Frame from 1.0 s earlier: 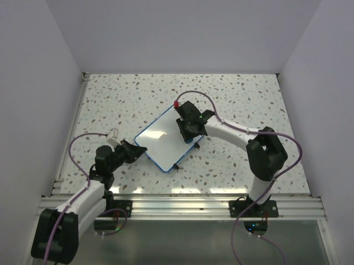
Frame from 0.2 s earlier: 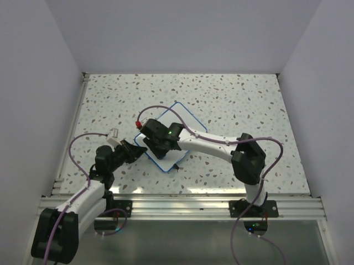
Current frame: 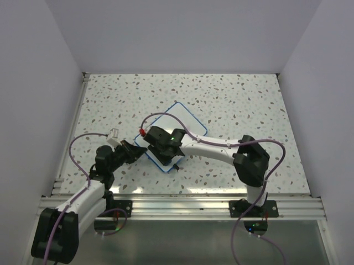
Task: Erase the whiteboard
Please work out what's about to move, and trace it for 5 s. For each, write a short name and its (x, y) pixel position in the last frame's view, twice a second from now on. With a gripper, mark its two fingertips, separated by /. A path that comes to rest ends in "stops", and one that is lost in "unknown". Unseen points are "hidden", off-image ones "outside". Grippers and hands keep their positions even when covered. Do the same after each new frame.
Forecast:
blue eraser: hidden (154, 151) (159, 136) hidden hidden (218, 133) (222, 135) (226, 139) (229, 140) stops
robot's left gripper: (144, 149)/(145, 148) (144, 148)/(145, 148) (144, 148)/(145, 148) (142, 152)/(147, 151) (139, 153)/(147, 151) (131, 152)/(141, 148) (124, 148)/(135, 143) (124, 147)/(135, 142) (125, 146)/(136, 141) stops
robot's right gripper: (163, 160)/(167, 156) (158, 157)/(162, 154) (158, 136)/(162, 133) (169, 131)/(174, 129) (178, 136)/(182, 133) (204, 132)/(208, 131) (229, 137)/(234, 137) (229, 140)/(233, 140) (222, 140)/(239, 141) (221, 133)/(239, 135) (215, 140)/(232, 143)

